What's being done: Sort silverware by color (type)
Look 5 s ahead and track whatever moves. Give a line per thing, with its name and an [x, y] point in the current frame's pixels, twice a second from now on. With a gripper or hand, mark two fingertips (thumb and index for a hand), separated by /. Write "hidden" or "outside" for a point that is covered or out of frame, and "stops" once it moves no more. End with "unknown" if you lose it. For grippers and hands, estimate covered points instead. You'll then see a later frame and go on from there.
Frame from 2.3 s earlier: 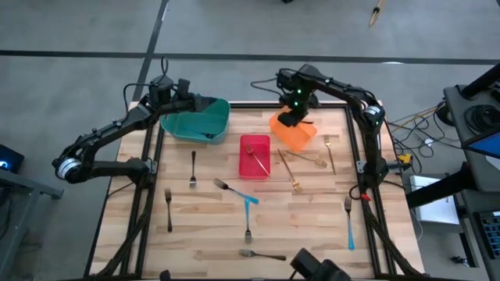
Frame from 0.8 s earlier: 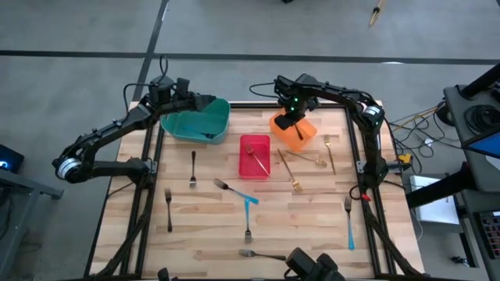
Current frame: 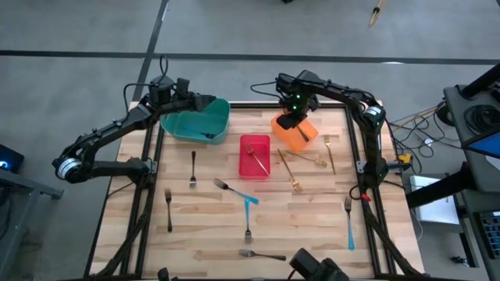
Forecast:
robot's left gripper: [212, 97]/[215, 97] [212, 97]/[215, 98] [212, 97]/[215, 98] [213, 99]/[216, 99] [218, 116]/[218, 116] [213, 140]/[215, 139] [204, 160]/[209, 162] [206, 159]/[211, 162] [212, 172]/[218, 176] [216, 176]/[219, 183] [228, 184]/[230, 193]
robot's right gripper: [294, 127]/[294, 127] [295, 133]/[295, 133] [293, 136]/[295, 134] [286, 121]/[290, 120] [275, 93]/[278, 92] [275, 89]/[278, 87] [276, 90]/[278, 88] [276, 91]/[279, 89] [278, 93]/[280, 92] [273, 105]/[274, 103] [274, 163]/[275, 160]

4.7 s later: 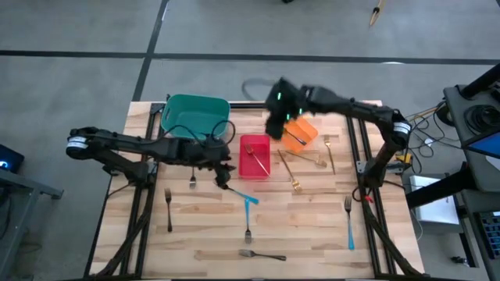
robot's left gripper: [232, 161]/[235, 169] [218, 189]/[220, 199] [213, 184]/[216, 192] [211, 174]/[216, 182] [212, 170]/[216, 178] [215, 163]/[220, 171] [209, 165]/[214, 173] [210, 166]/[214, 174] [209, 166]/[214, 174] [212, 167]/[217, 176] [215, 171]/[218, 180]
robot's right gripper: [266, 125]/[267, 122] [272, 180]/[273, 177] [251, 195]/[252, 191] [238, 192]/[239, 188] [234, 193]/[235, 189] [236, 191]/[239, 184] [234, 189]/[237, 184] [233, 187]/[235, 182] [225, 191]/[229, 188] [235, 184]/[240, 181] [236, 169]/[241, 166]

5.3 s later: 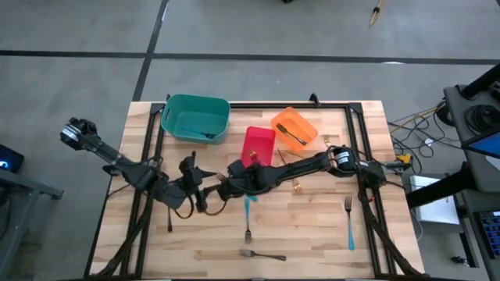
blue-handled fork: [237, 187] [237, 187] [236, 187] [233, 185] [230, 184] [230, 154] [222, 130] [214, 107] [210, 95] [225, 85] [236, 85]
robot's left gripper: [217, 175]/[220, 185] [214, 186]/[216, 197] [213, 185]/[215, 196] [206, 185]/[208, 196] [204, 187]/[205, 198] [204, 183]/[207, 193] [194, 146]/[201, 155] [179, 120]/[187, 126] [178, 117]/[186, 125] [185, 96]/[192, 105] [195, 84]/[200, 92]
robot's right gripper: [230, 178]/[234, 175] [234, 185]/[237, 182] [235, 185]/[237, 184] [231, 184]/[231, 183] [228, 184]/[229, 184] [226, 151]/[226, 151] [231, 114]/[231, 114] [214, 98]/[214, 97] [207, 96]/[207, 96] [218, 86]/[218, 86] [241, 87]/[241, 87]

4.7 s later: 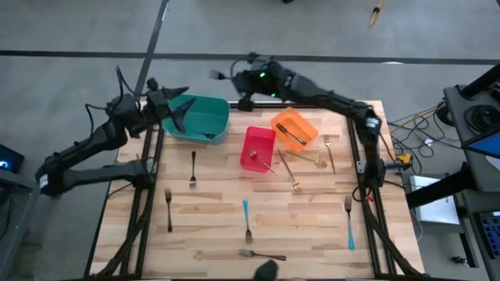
blue-handled fork: [235, 80] [236, 88] [236, 92] [236, 91] [226, 90] [203, 93] [192, 104] [199, 113] [206, 111] [213, 99] [219, 87]
hand on the right: outside outside [277, 279]/[284, 276] [277, 279]/[284, 276] outside [290, 270]/[298, 261] [303, 255]/[310, 243] [304, 255]/[312, 241] [295, 260]/[304, 245] [280, 266]/[289, 251] [265, 272]/[273, 257]
robot's left gripper: [190, 88]/[196, 97] [201, 86]/[206, 94] [214, 84]/[220, 92] [225, 85]/[225, 86] [223, 83]/[223, 83] [193, 88]/[193, 88] [188, 98]/[188, 98] [194, 105]/[194, 105] [194, 103]/[194, 103] [199, 85]/[199, 85] [212, 75]/[212, 75]
robot's right gripper: [233, 80]/[233, 80] [238, 90]/[238, 90] [234, 91]/[234, 91] [233, 90]/[233, 90] [233, 92]/[234, 88] [252, 78]/[255, 73] [264, 69]/[267, 64] [273, 50]/[277, 48] [269, 50]/[272, 49] [250, 59]/[251, 58] [227, 79]/[226, 77]

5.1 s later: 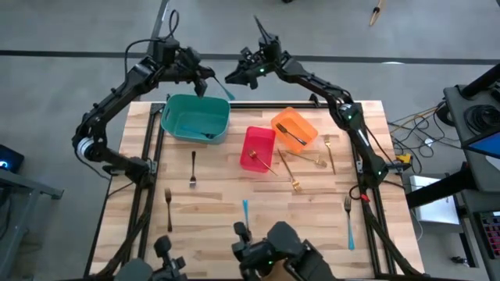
blue-handled fork: [220, 84] [221, 83] [221, 86] [220, 87] [219, 87] [218, 83] [220, 72] [222, 60] [224, 52] [228, 55] [232, 58]
hand on the right: [262, 273]/[270, 258] [260, 275]/[268, 262] [260, 278]/[268, 266] outside outside outside outside outside outside outside [248, 263]/[255, 253]
robot's left gripper: [214, 73]/[214, 73] [214, 74]/[214, 74] [217, 72]/[217, 72] [212, 76]/[212, 76] [211, 73]/[212, 74] [207, 62]/[210, 68] [202, 53]/[209, 62] [195, 38]/[204, 46] [212, 43]/[220, 49] [215, 42]/[220, 48] [225, 43]/[228, 46]
robot's right gripper: [226, 81]/[225, 79] [226, 89]/[225, 86] [220, 95]/[219, 92] [218, 95]/[218, 93] [216, 95]/[216, 95] [215, 85]/[215, 85] [220, 73]/[220, 73] [223, 60]/[223, 60] [219, 55]/[219, 55] [221, 51]/[221, 51] [223, 51]/[223, 51]

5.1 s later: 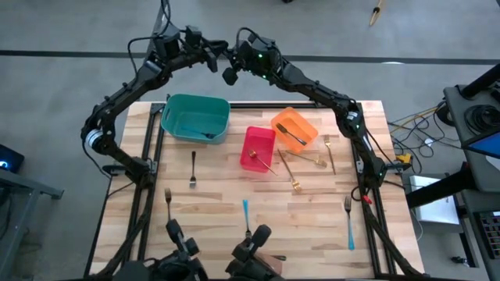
blue-handled fork: [233, 59] [232, 56] [224, 53] [218, 52] [207, 50] [203, 62] [202, 77] [202, 91] [204, 101] [207, 112] [208, 118]
hand on the right: [248, 263]/[255, 253] [247, 264]/[255, 254] [246, 264]/[254, 253] [243, 266]/[251, 255] [245, 266]/[252, 255] [265, 268]/[273, 256] [289, 271]/[298, 258] [303, 272]/[312, 259] outside outside outside
robot's left gripper: [225, 43]/[227, 45] [225, 44]/[225, 44] [215, 44]/[215, 44] [206, 44]/[206, 44] [200, 36]/[201, 36] [192, 51]/[192, 51] [198, 68]/[198, 68] [195, 80]/[195, 80] [198, 98]/[198, 98] [204, 103]/[204, 103] [206, 105]/[206, 105]
robot's right gripper: [223, 51]/[223, 51] [223, 52]/[223, 52] [220, 58]/[221, 57] [219, 62]/[220, 61] [218, 69]/[220, 66] [237, 62]/[240, 59] outside [267, 30]/[267, 30] [276, 52]/[276, 52] [276, 49]/[276, 49] [277, 47]/[278, 47]

